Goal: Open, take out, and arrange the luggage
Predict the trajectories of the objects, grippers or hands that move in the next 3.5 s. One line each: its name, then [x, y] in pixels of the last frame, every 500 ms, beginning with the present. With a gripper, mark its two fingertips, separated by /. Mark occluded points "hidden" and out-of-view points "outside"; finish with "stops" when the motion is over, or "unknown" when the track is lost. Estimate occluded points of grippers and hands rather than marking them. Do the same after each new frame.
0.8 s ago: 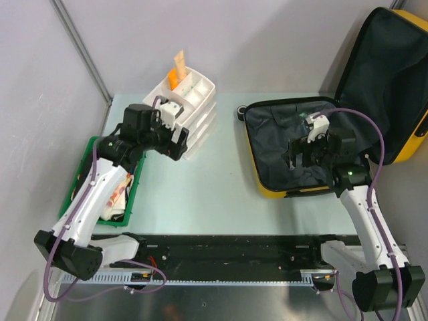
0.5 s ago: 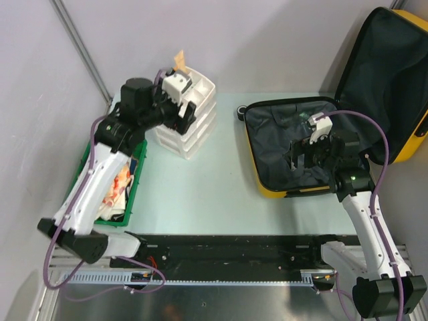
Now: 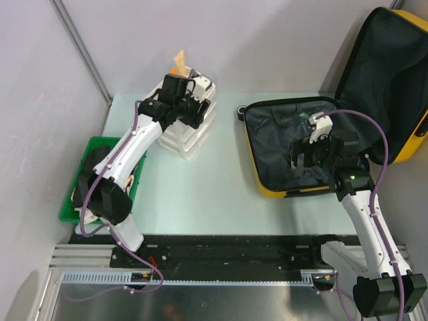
white drawer organizer: [183, 112] [183, 112] [178, 110] [160, 104] [133, 98] [117, 94] stops
orange tube: [173, 79] [173, 78] [169, 76] [149, 72] [116, 68] [96, 66] [94, 66] [91, 66]
peach tube: [181, 66] [181, 66] [176, 63] [154, 60] [119, 55] [99, 52] stops
robot's left gripper: [190, 112]/[202, 121] [192, 115]/[199, 119] [191, 116]/[191, 116] [172, 103]/[172, 103] [144, 93]/[144, 93] [129, 90]/[132, 90] [113, 81]/[132, 86] [112, 57]/[140, 67]
robot's right gripper: [284, 154]/[306, 146] [282, 151]/[304, 143] [282, 150]/[303, 142] [282, 149]/[304, 141] [283, 149]/[304, 142] [281, 149]/[303, 142] [280, 148]/[302, 141] [279, 144]/[300, 136]

